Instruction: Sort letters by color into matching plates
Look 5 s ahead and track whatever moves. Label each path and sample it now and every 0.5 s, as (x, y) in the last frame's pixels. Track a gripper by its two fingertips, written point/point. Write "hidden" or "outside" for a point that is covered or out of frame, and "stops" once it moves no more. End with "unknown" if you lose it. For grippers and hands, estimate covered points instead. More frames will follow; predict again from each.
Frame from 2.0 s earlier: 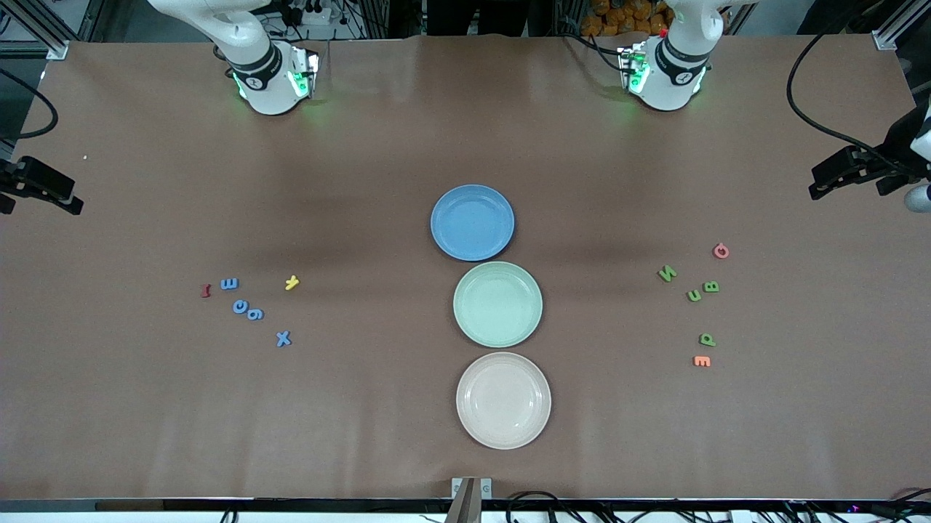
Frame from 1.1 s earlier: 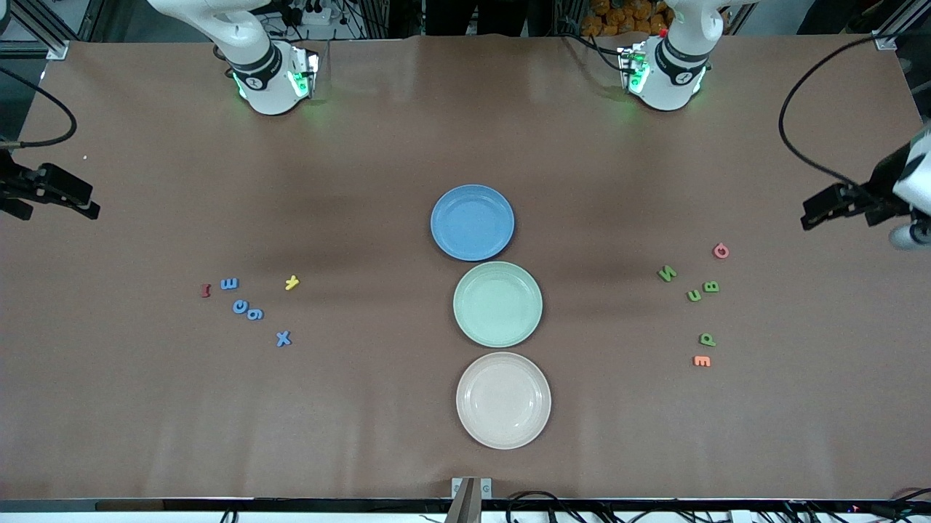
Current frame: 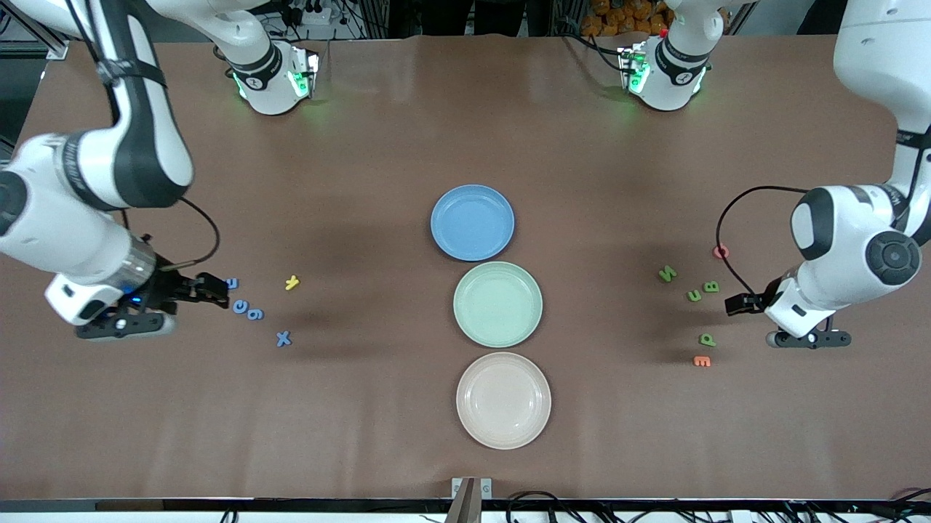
robot's left gripper: (730, 313)/(773, 312) (713, 330)/(751, 329) (707, 337)/(742, 337) (696, 338)/(729, 337) (695, 340)/(726, 339) (695, 341)/(723, 340) (698, 342)/(722, 342) (702, 344)/(717, 344) (700, 346)/(714, 346) (681, 344)/(696, 344) (635, 332)/(650, 333)
robot's right gripper: (180, 310)/(227, 304) (240, 317)/(282, 309) (254, 333)/(294, 324) (260, 343)/(298, 333) (260, 346)/(296, 336) (267, 346)/(292, 339) (275, 345)/(288, 341) (275, 346)/(288, 342) (269, 341)/(282, 337) (270, 316)/(284, 313) (334, 283)/(348, 280)

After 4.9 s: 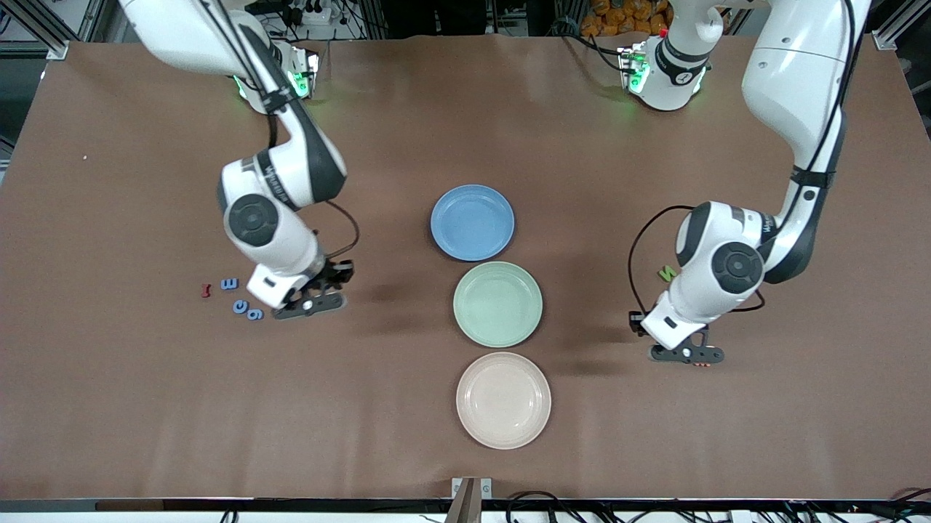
robot's left gripper: (639, 333)/(655, 334) (585, 317)/(600, 317) (540, 306)/(555, 304) (515, 308)/(529, 304) (492, 313)/(505, 306) (490, 328)/(522, 310) (559, 328)/(598, 317) (627, 295)/(667, 284) (668, 268)/(703, 253) (664, 262)/(687, 244) (655, 273)/(675, 256)
robot's right gripper: (326, 287)/(340, 284) (399, 247)/(413, 243) (443, 231)/(455, 226) (445, 232)/(461, 226) (429, 243)/(465, 231) (378, 276)/(416, 260) (295, 311)/(336, 295) (202, 333)/(247, 322) (167, 330)/(211, 325) (174, 309)/(216, 305) (192, 295)/(231, 291)

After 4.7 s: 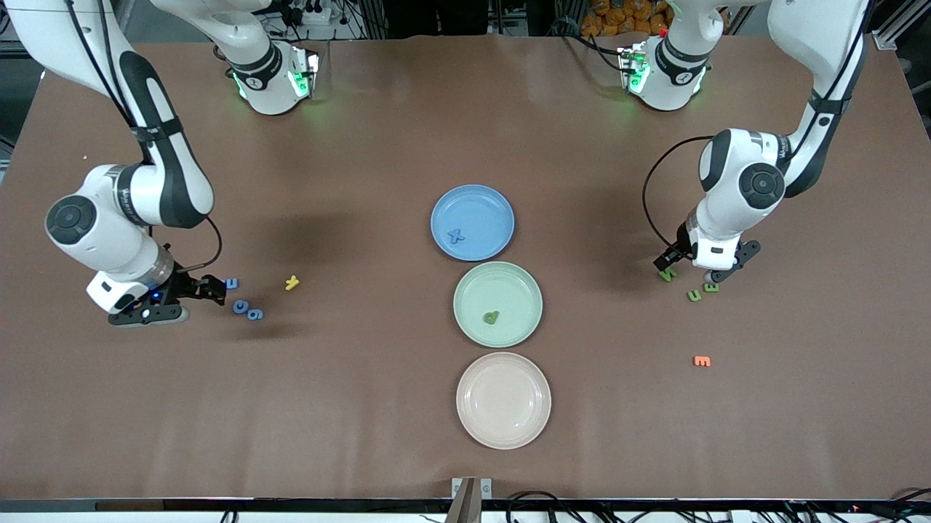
green letter N: (668, 273) (668, 273) (668, 273) (668, 273) (668, 273) hidden hidden hidden hidden hidden (502, 296)
robot's left gripper: (659, 267)/(681, 249) (655, 275)/(676, 257) (657, 282)/(677, 264) (660, 280)/(671, 271) (660, 277)/(670, 270) (659, 281)/(671, 275) (617, 281)/(630, 277) (571, 284)/(585, 280) (515, 282)/(528, 278) (497, 291)/(511, 286) (505, 318)/(542, 303)
robot's right gripper: (180, 305)/(221, 301) (196, 290)/(234, 286) (200, 287)/(237, 284) (205, 290)/(241, 287) (207, 290)/(244, 287) (212, 288)/(247, 284) (218, 286)/(249, 283) (222, 287)/(247, 284) stops

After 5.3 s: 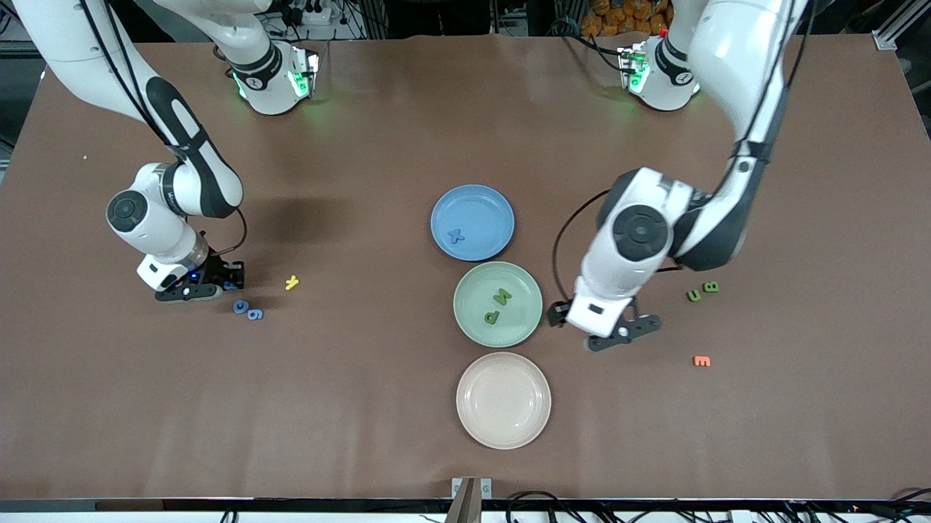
blue letter E: (230, 283) (230, 283) (227, 283) hidden hidden hidden hidden hidden hidden (468, 225) (468, 225)
robot's left gripper: (561, 322)/(602, 308) (635, 308)/(680, 299) (672, 296)/(716, 291) (677, 280)/(715, 280) (688, 290)/(722, 288) (687, 294)/(713, 293) (679, 298)/(698, 294) (679, 297)/(698, 293) (682, 297)/(701, 293) stops
robot's right gripper: (224, 286)/(239, 285) (224, 286)/(239, 285) (222, 286)/(237, 284) (238, 288)/(254, 287) (306, 275)/(322, 274) (373, 239)/(389, 235) (426, 218)/(441, 212) (451, 226)/(466, 219) (446, 227)/(475, 214) (419, 249)/(454, 234) (340, 298)/(380, 283)

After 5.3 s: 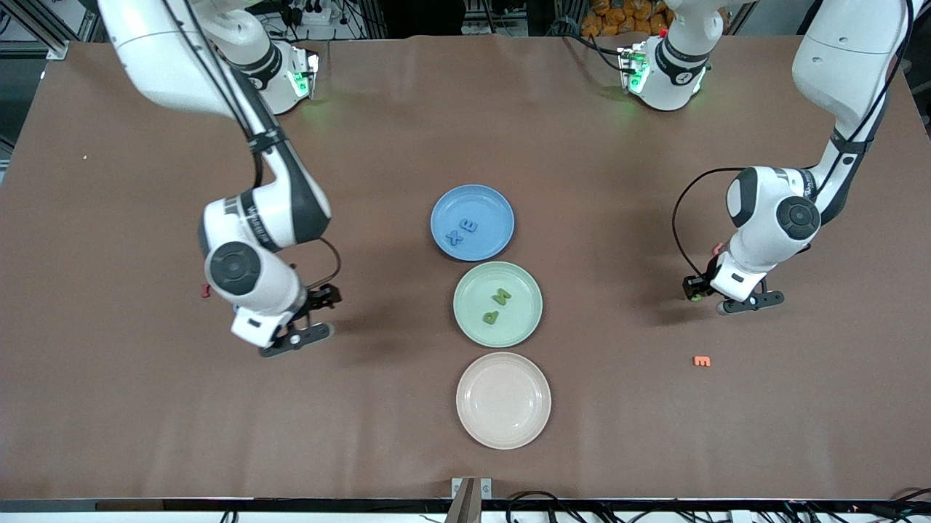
robot's left gripper: (688, 296)/(707, 293) (688, 297)/(706, 293) (687, 297)/(705, 293) (687, 298)/(705, 294) (686, 299)/(703, 296) (689, 299)/(698, 297) (689, 302)/(699, 301) (665, 302)/(675, 301) (581, 287)/(593, 285) (516, 290)/(527, 287) (499, 302)/(516, 297)
robot's right gripper: (287, 319)/(328, 305) (230, 339)/(273, 329) (213, 341)/(254, 334) (214, 336)/(254, 331) (219, 326)/(254, 338) (222, 317)/(243, 345) (229, 313)/(234, 351) (235, 313)/(234, 351) (242, 306)/(240, 342) (245, 305)/(244, 341) (251, 301)/(250, 337)

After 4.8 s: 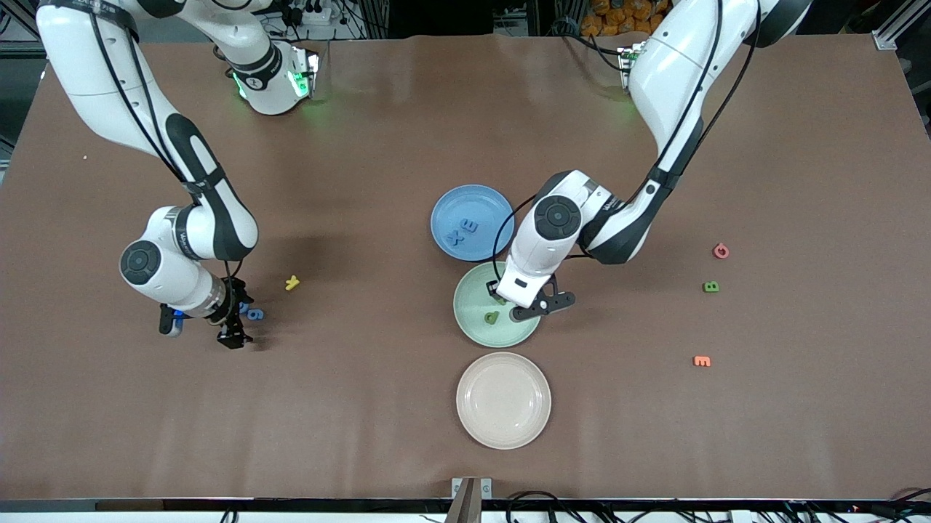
robot's left gripper: (504, 297)/(515, 294) (496, 309)/(526, 300) (567, 314)/(609, 306) (652, 287)/(695, 286) (686, 273)/(725, 275) (683, 275)/(721, 277) (689, 276)/(726, 277) (693, 282)/(729, 282) stops
robot's right gripper: (249, 303)/(248, 339) (252, 301)/(252, 335) (254, 305)/(254, 327) (254, 305)/(255, 322) (255, 306)/(256, 319) (256, 307)/(258, 316) (262, 308)/(265, 316) (269, 304)/(276, 311) (272, 304)/(283, 307) (328, 293)/(339, 292) (392, 259)/(403, 256)

